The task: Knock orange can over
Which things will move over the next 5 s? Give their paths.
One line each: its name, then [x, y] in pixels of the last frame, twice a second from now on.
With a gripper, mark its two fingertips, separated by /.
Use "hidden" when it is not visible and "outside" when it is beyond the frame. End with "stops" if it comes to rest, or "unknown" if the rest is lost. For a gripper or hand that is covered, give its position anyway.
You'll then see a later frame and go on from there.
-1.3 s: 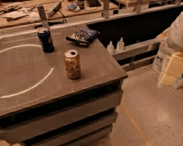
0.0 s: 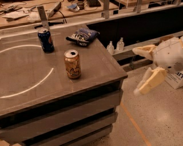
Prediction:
orange soda can: [73, 64] [73, 64] [73, 64] [73, 64] [73, 64] [72, 62] [73, 57] [74, 50] [73, 47] [72, 46] [71, 47]
robot gripper: [133, 50]/[135, 93] [109, 45]/[108, 85] [101, 45]/[96, 83] [100, 48]/[89, 83] [95, 51]/[79, 81] [84, 51]/[71, 73] [78, 49]/[68, 65] [77, 44]/[70, 58] [75, 39]/[72, 56] [73, 38]/[74, 57] [72, 38]/[75, 58]

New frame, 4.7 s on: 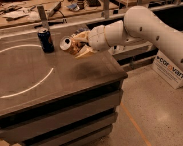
orange soda can: [72, 46] [70, 47] [68, 53] [66, 58] [65, 62] [65, 62] [64, 63] [58, 58] [50, 54] [49, 54] [48, 53]
robot gripper: [73, 37]/[75, 57] [70, 38]/[74, 58] [63, 44]/[73, 61] [59, 51]/[71, 65] [58, 54]/[71, 68] [58, 54]/[71, 68] [56, 53]/[72, 68] [51, 41]/[83, 73] [54, 37]/[83, 74] [58, 26]/[81, 69] [62, 14]/[80, 64]

